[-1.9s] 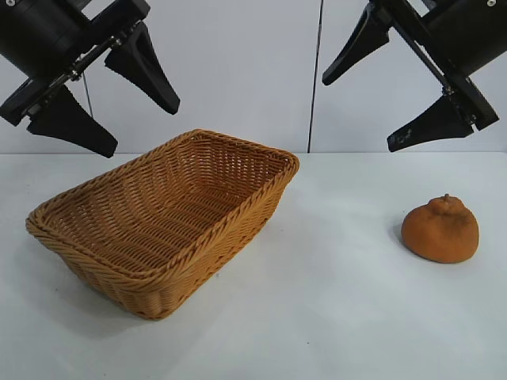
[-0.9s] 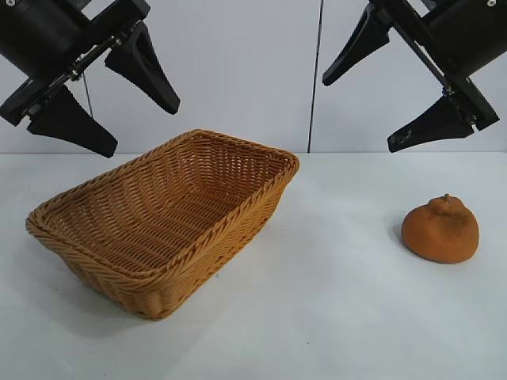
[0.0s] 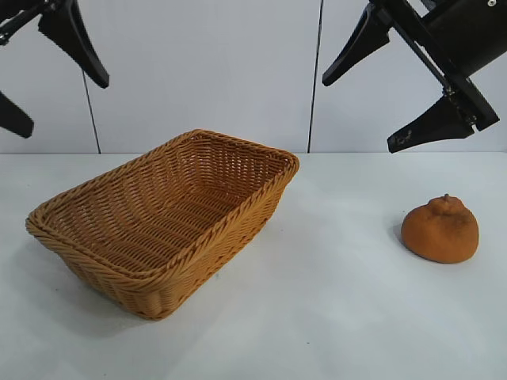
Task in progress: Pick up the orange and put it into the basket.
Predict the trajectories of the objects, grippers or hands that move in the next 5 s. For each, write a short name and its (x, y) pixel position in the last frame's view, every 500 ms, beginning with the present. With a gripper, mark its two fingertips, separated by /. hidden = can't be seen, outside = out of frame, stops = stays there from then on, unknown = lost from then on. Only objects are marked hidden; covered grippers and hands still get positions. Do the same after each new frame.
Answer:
wicker basket: (162, 223) (162, 223) (162, 223) (162, 223) (162, 223) (162, 223) (162, 223) (176, 226) (187, 174) (230, 186) (231, 208)
robot's left gripper: (51, 126)/(100, 96) outside/(48, 149) outside/(49, 182) outside/(43, 175) (18, 225)/(73, 193) (31, 261)/(80, 221) (66, 295)/(109, 257) (90, 296)/(96, 290) (86, 230)/(93, 225) (125, 194)/(132, 192) (130, 212)/(136, 210)

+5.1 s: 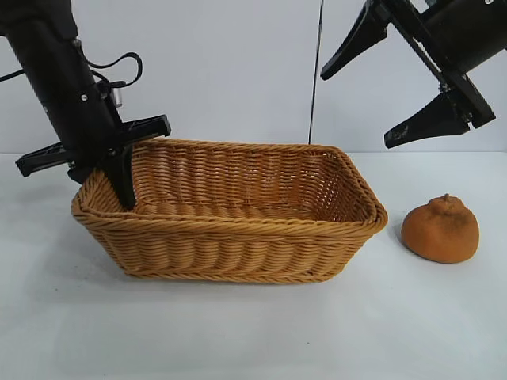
wicker basket: (229, 211) (227, 227) stops
robot's left gripper: (128, 217)/(135, 215) (125, 239)/(132, 237) (107, 235)/(149, 223) (87, 129)/(130, 123) outside/(43, 91) outside outside stops
robot's right gripper: (337, 101)/(377, 142) (337, 101)/(377, 143) (337, 101)/(377, 142) (337, 101)/(377, 142) (337, 101)/(377, 142) (337, 101)/(377, 142) (337, 101)/(377, 142) (337, 101)/(377, 142) (338, 109)/(380, 149) (379, 128)/(429, 155) (447, 158)/(505, 174)

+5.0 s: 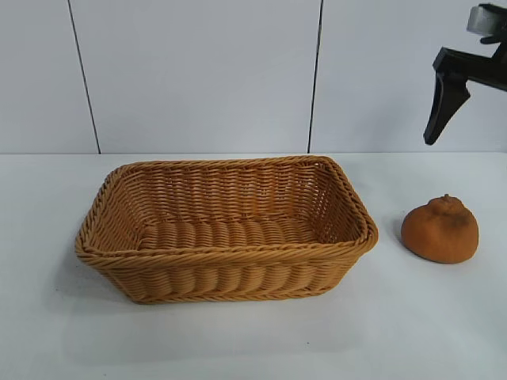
orange with knobby top: (440, 230) (440, 230) (448, 218) (375, 143) (303, 79) (235, 149) (225, 209) (226, 224) stops
robot's right gripper: (447, 158)/(505, 174) (428, 237)/(480, 251) (460, 234)/(462, 234) (438, 84)/(441, 84) (307, 80)/(309, 80) (227, 137)/(230, 137) (228, 229)/(230, 229) (218, 232)/(267, 232) (212, 136)/(262, 138) (268, 93)/(315, 96) (401, 83)/(450, 87)

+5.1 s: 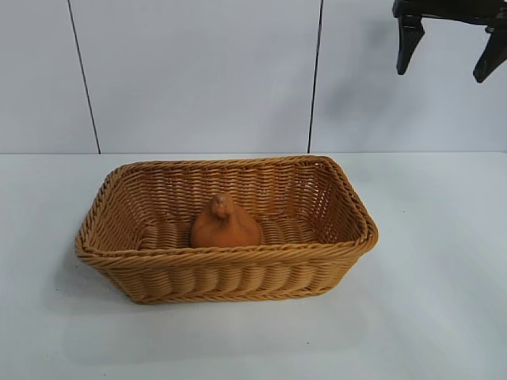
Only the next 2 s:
robot's right gripper: (415, 83)/(464, 87) (435, 105)/(488, 109) outside outside outside

